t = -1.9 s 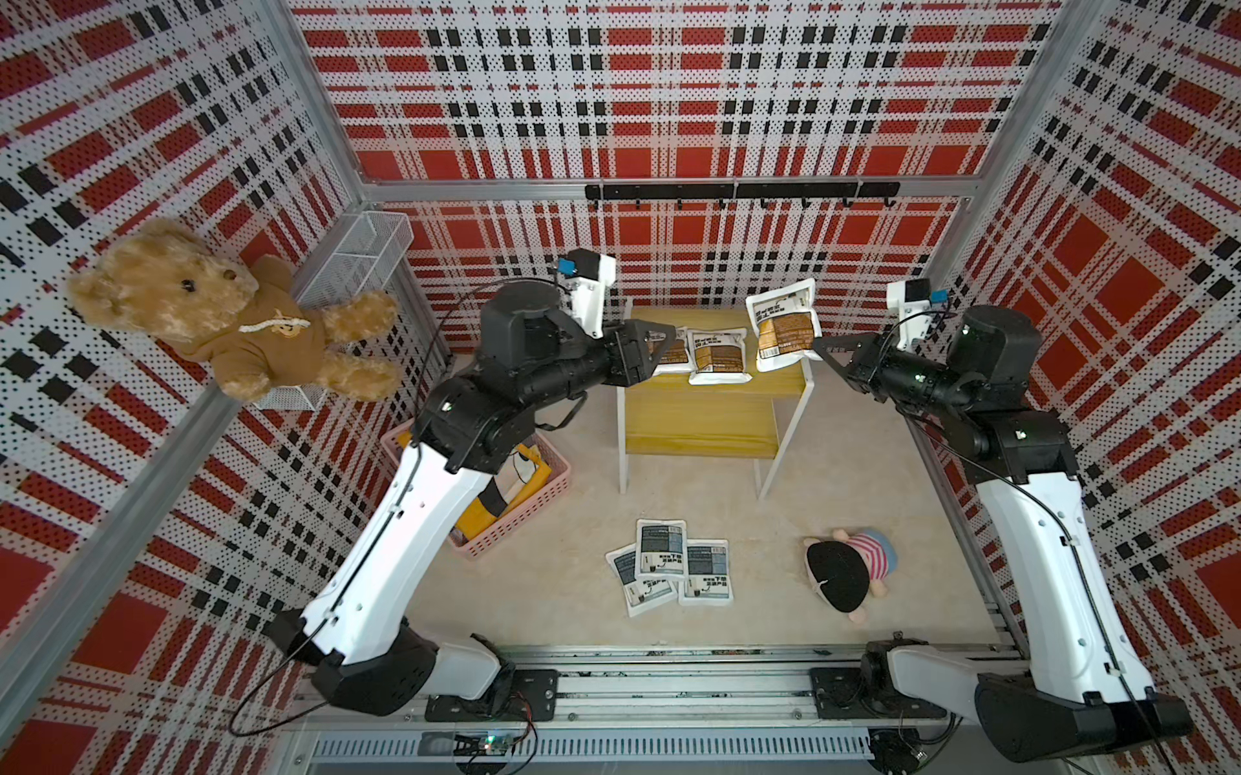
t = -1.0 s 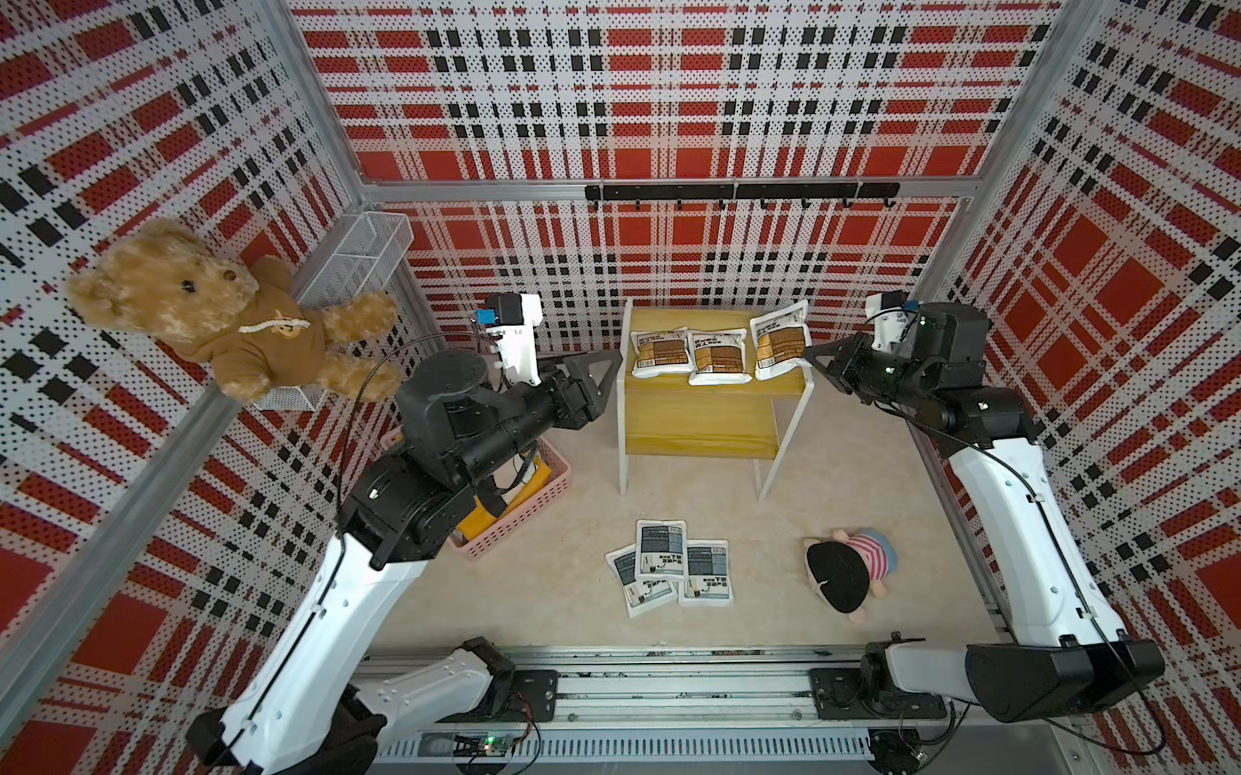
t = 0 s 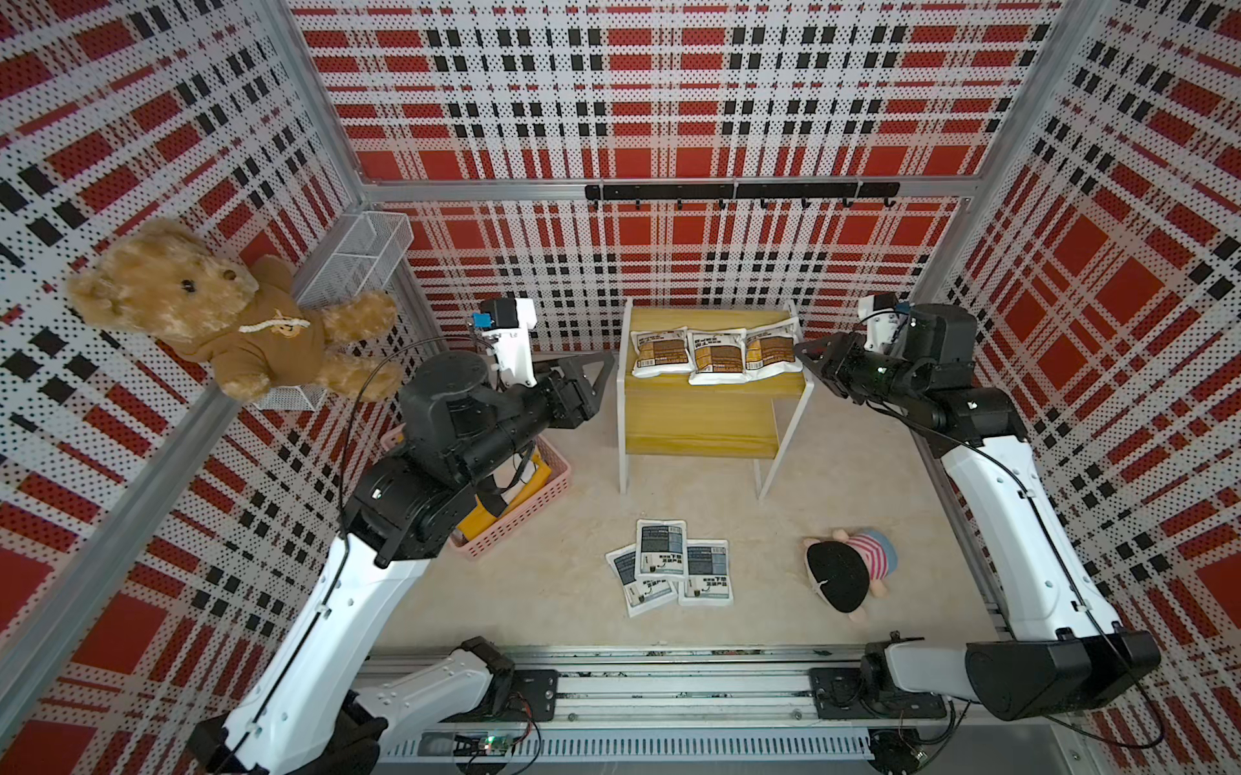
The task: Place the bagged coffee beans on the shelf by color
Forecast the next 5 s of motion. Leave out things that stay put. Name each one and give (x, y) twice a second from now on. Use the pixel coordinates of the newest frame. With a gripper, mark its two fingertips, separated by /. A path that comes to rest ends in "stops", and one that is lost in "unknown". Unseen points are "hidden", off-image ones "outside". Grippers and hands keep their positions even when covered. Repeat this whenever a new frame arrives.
gray-label coffee bag: (706, 572) (706, 572) (706, 572) (706, 572) (706, 572) (706, 572) (706, 572) (706, 572) (710, 571) (714, 570) (735, 533)
robot's left gripper: (578, 361)/(612, 358) (578, 363)/(611, 360) (583, 380)/(615, 378) (644, 502)/(677, 506) (648, 553)/(685, 553) (639, 567)/(677, 562) (636, 566)/(671, 557) (633, 565)/(668, 555) (631, 564)/(665, 553) (628, 563)/(662, 553) (626, 551)/(659, 541)
robot's right gripper: (794, 348)/(803, 358) (794, 342)/(810, 359) (780, 353)/(798, 362) (781, 462)/(800, 465) (775, 539)/(796, 546) (769, 568)/(791, 576) (739, 594)/(759, 600) (724, 589)/(741, 594) (720, 596)/(733, 600) (733, 597)/(735, 598) (744, 560)/(746, 560)

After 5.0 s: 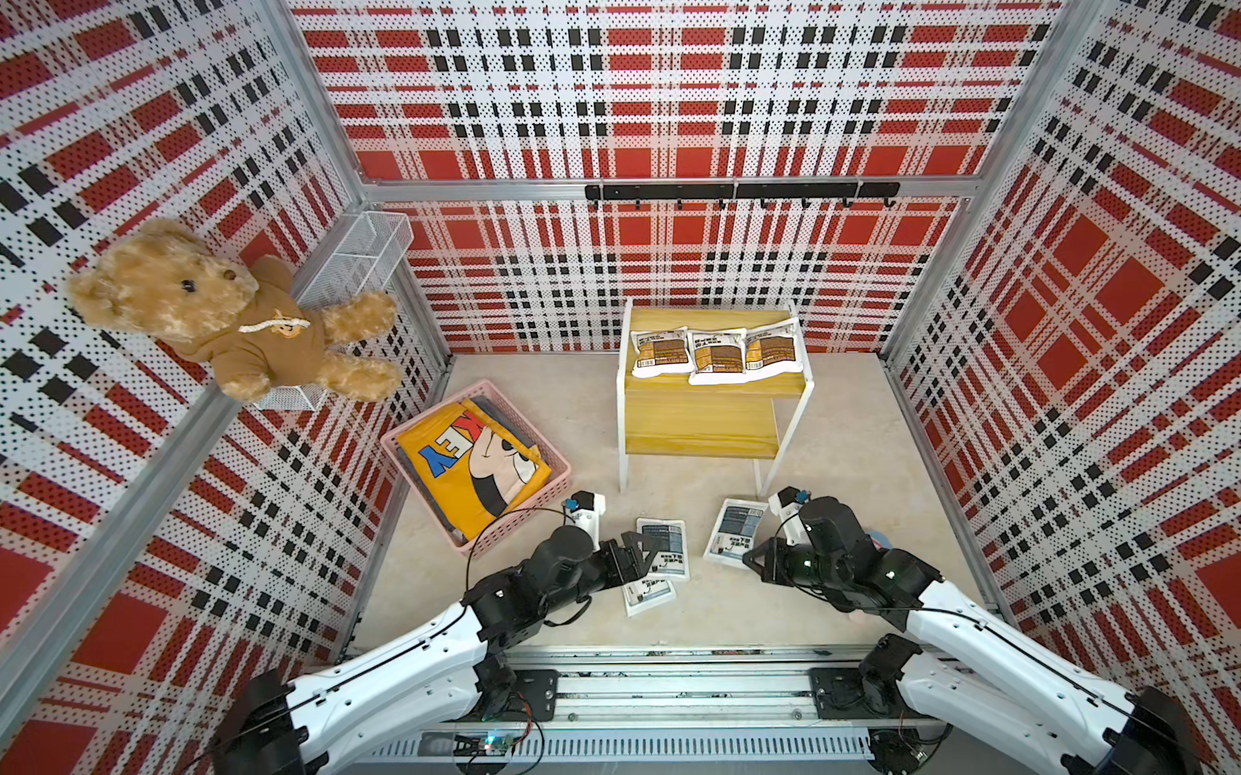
gray-label coffee bag: (735, 533) (710, 494) (686, 457) (679, 444) (675, 442) (673, 444) (670, 444) stops
robot's left gripper: (626, 551)/(659, 541) (607, 522)/(630, 510) (614, 531)/(622, 517) (637, 523)/(641, 508) (657, 491)/(659, 476) (662, 474)/(664, 464) (669, 470)/(669, 469) (669, 467)/(669, 465) (671, 462)/(671, 460) (664, 464)/(664, 462) (674, 455)/(674, 454)
robot's right gripper: (744, 560)/(746, 560) (722, 524)/(724, 524) (698, 488)/(699, 488) (686, 472)/(688, 472) (683, 470)/(684, 471) (681, 472)/(682, 473) (681, 472)/(682, 472) (696, 472)/(728, 473) (712, 478)/(747, 478) (717, 476)/(752, 477) (725, 474)/(759, 476)

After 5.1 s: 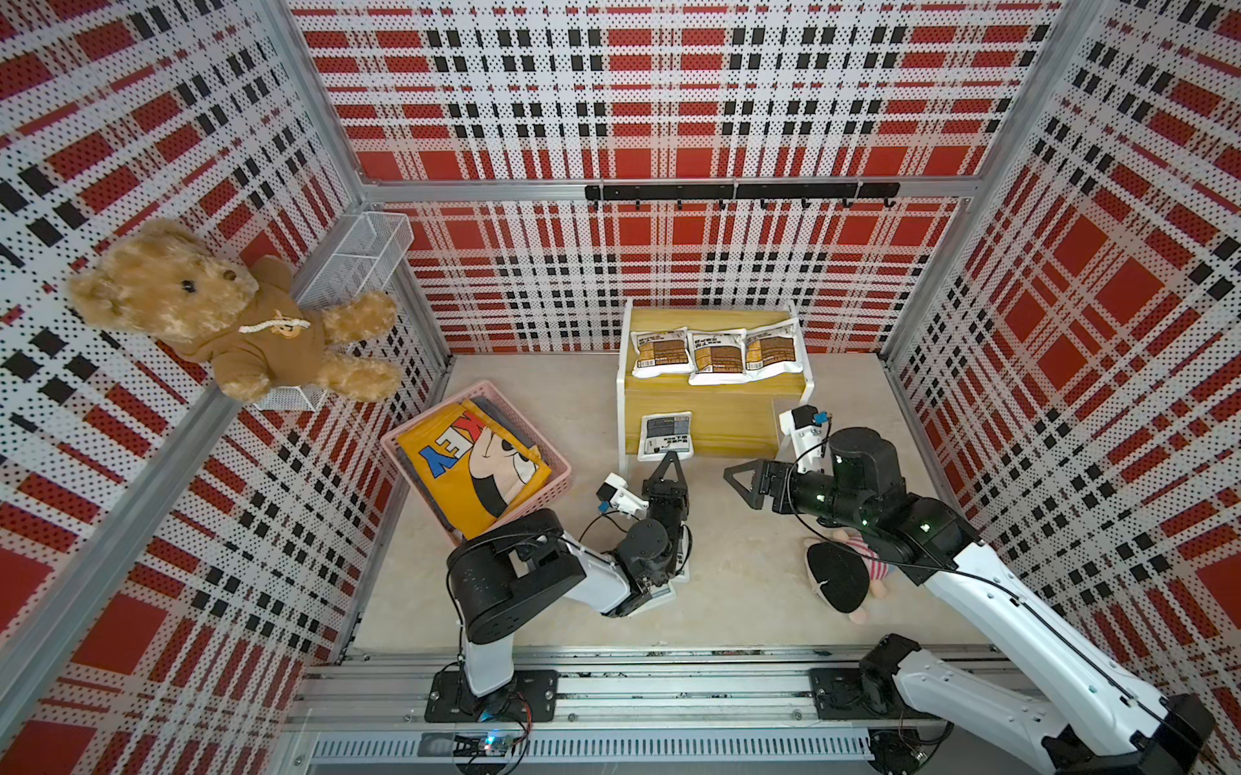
robot's left gripper: (673, 454)/(672, 452) (668, 444)/(667, 443) (673, 453)/(670, 440) (674, 481)/(673, 451) (615, 487)/(631, 461) (571, 498)/(603, 477) (546, 505)/(576, 485) (538, 509)/(568, 489) (531, 516)/(559, 495) (524, 520)/(551, 498) (559, 520)/(601, 503)
robot's right gripper: (726, 473)/(760, 475) (726, 473)/(760, 475) (726, 476)/(760, 478) (730, 487)/(761, 489) (696, 522)/(698, 521) (664, 490)/(666, 490) (660, 477)/(662, 476) (660, 467)/(663, 466) (654, 457)/(656, 456) (649, 450)/(651, 450) (691, 458)/(693, 458)

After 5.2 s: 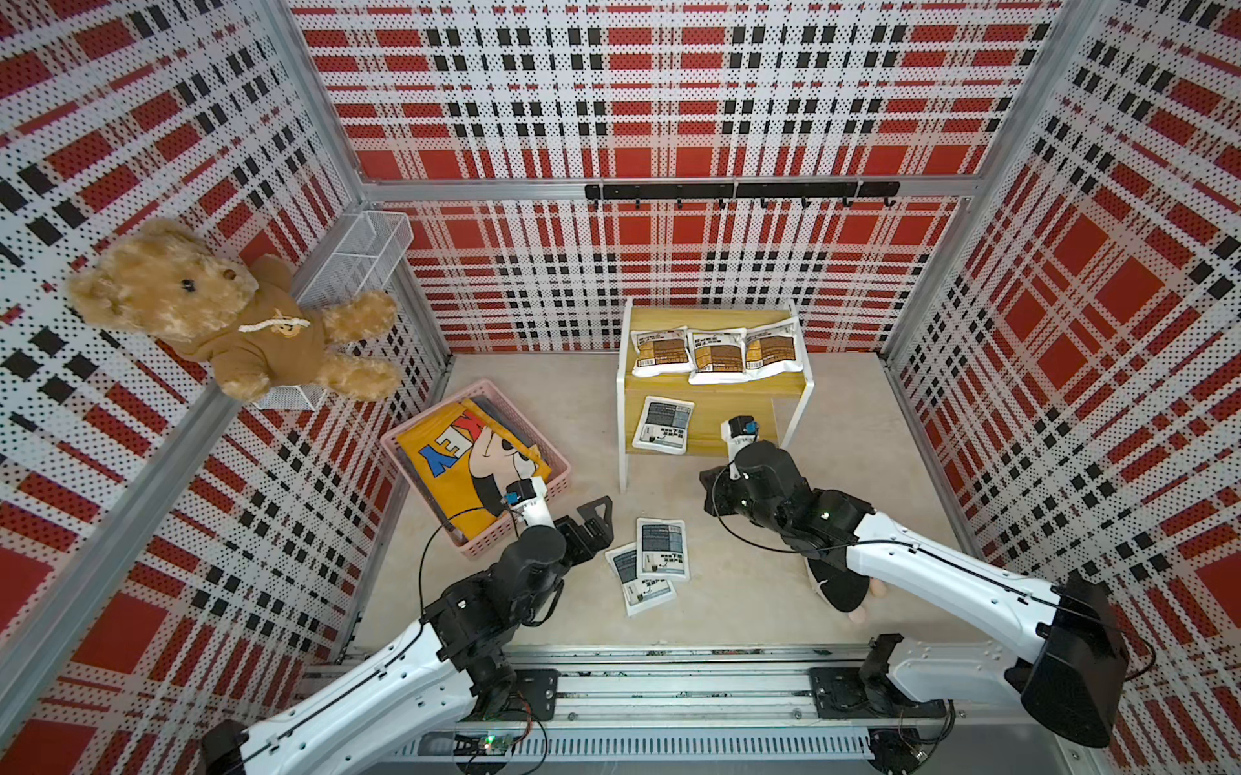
gray-label coffee bag: (661, 548) (661, 548) (661, 548) (663, 548) (668, 548) (669, 545) (662, 534) (660, 527) (662, 519) (667, 511) (671, 506)
robot's left gripper: (568, 520)/(609, 501) (603, 559)/(640, 542) (628, 552)/(656, 544) (632, 553)/(655, 548) (647, 552)/(650, 551) (650, 548)/(652, 547) (649, 537)/(651, 536) (647, 530)/(648, 529) (645, 525)/(646, 525) (647, 509)/(647, 508) (652, 509)/(652, 508)
robot's right gripper: (700, 478)/(703, 477) (698, 560)/(715, 558) (689, 567)/(705, 566) (686, 570)/(701, 569) (684, 570)/(699, 569) (687, 567)/(707, 566) (709, 543)/(739, 541) (704, 532)/(735, 531) (702, 529)/(721, 534) (694, 536)/(704, 543) (693, 532)/(697, 538)

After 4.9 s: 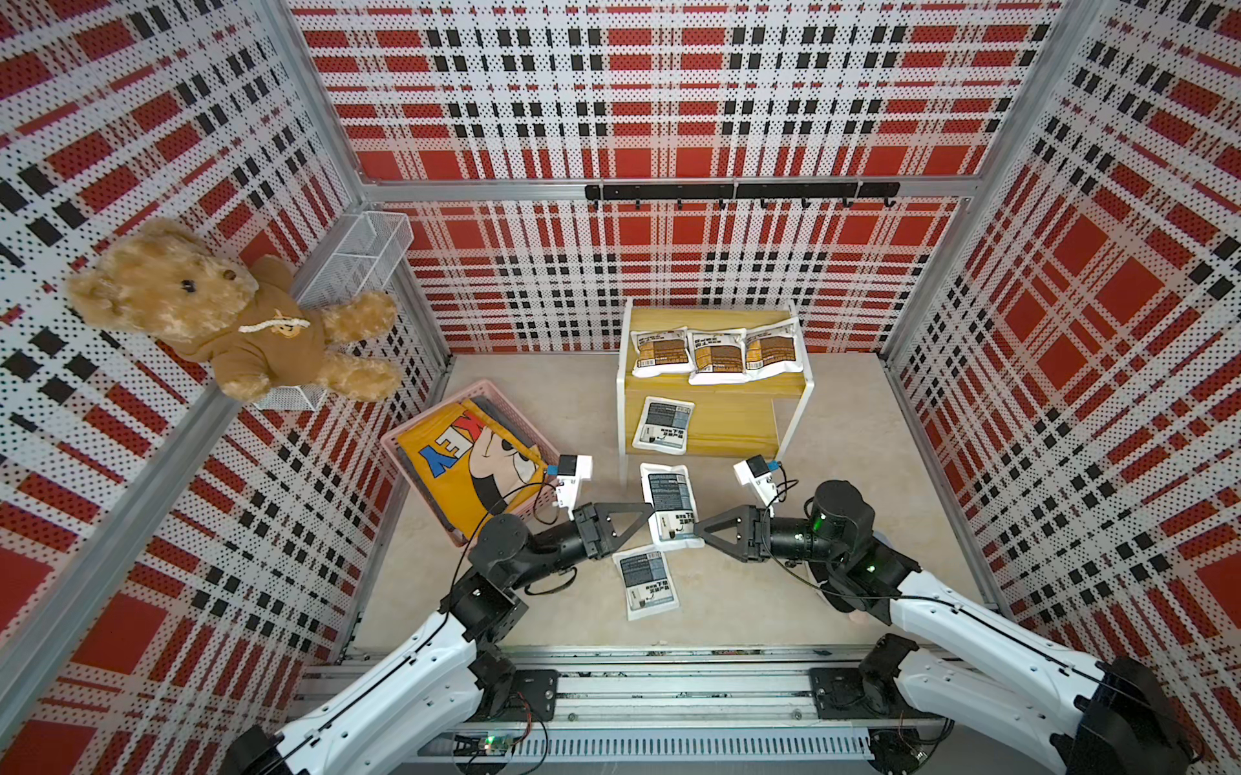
gray-label coffee bag: (671, 506) (672, 506) (675, 509) (686, 496) (709, 463) (714, 447) (714, 439) (711, 439) (708, 439) (715, 437) (719, 433)
robot's left gripper: (651, 509)/(651, 508) (652, 510)/(653, 509) (653, 511)/(653, 511) (649, 514)/(650, 511) (605, 496)/(620, 486) (577, 497)/(602, 487) (573, 499)/(599, 489) stops
robot's right gripper: (694, 531)/(698, 537) (694, 531)/(697, 535) (698, 532)/(699, 533) (704, 530)/(704, 531) (736, 482)/(737, 483) (729, 470)/(732, 471) (728, 460)/(731, 461) (725, 460)/(728, 460) (718, 456)/(721, 457) (729, 460)/(732, 460) (731, 451)/(733, 452)

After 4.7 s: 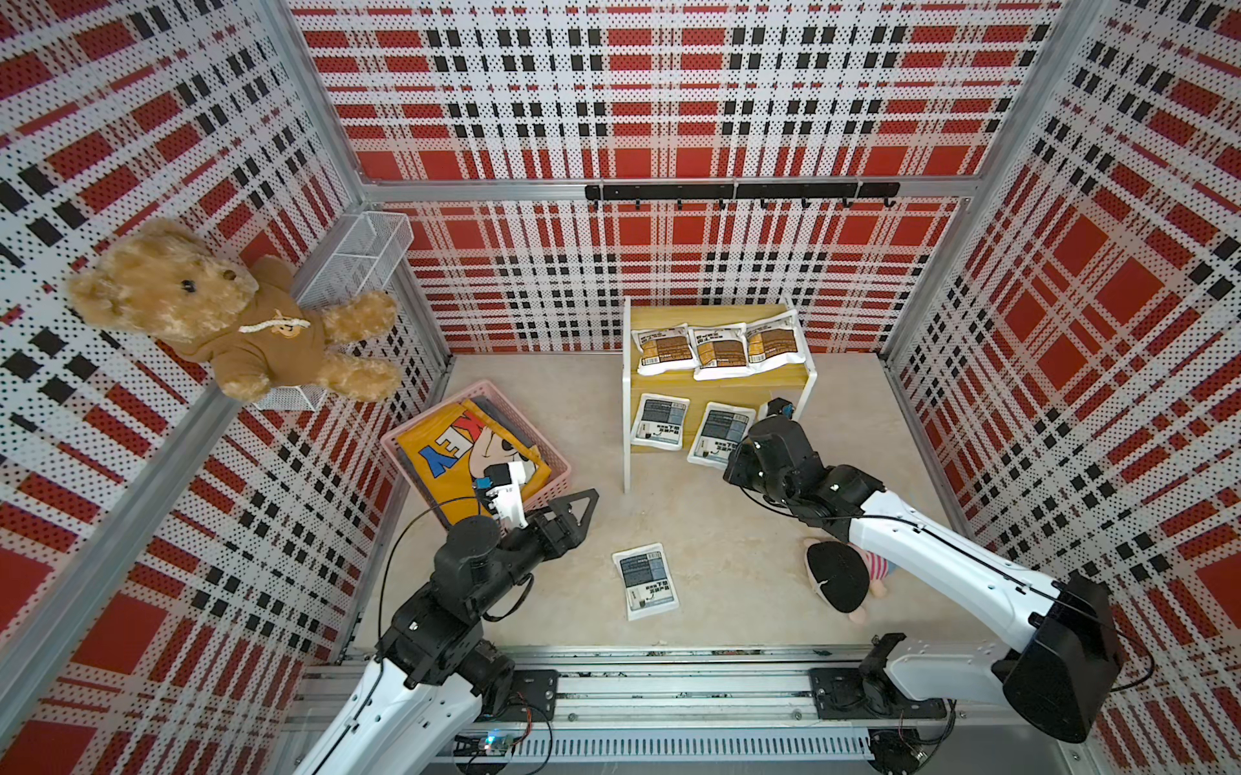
robot's left gripper: (569, 505)/(596, 493) (569, 508)/(597, 497) (569, 512)/(597, 500) (569, 514)/(596, 502) (569, 515)/(596, 503) (570, 517)/(598, 504) (570, 517)/(598, 505) (571, 519)/(598, 506) (572, 521)/(599, 508) (602, 577)/(629, 559) (615, 603)/(646, 584)
robot's right gripper: (732, 456)/(735, 456) (726, 451)/(732, 453) (720, 449)/(742, 457) (725, 480)/(727, 480) (714, 480)/(716, 480) (722, 465)/(724, 465) (716, 459)/(718, 459) (710, 454)/(712, 454) (710, 456)/(712, 457) (734, 507)/(756, 507) (692, 572)/(715, 569)

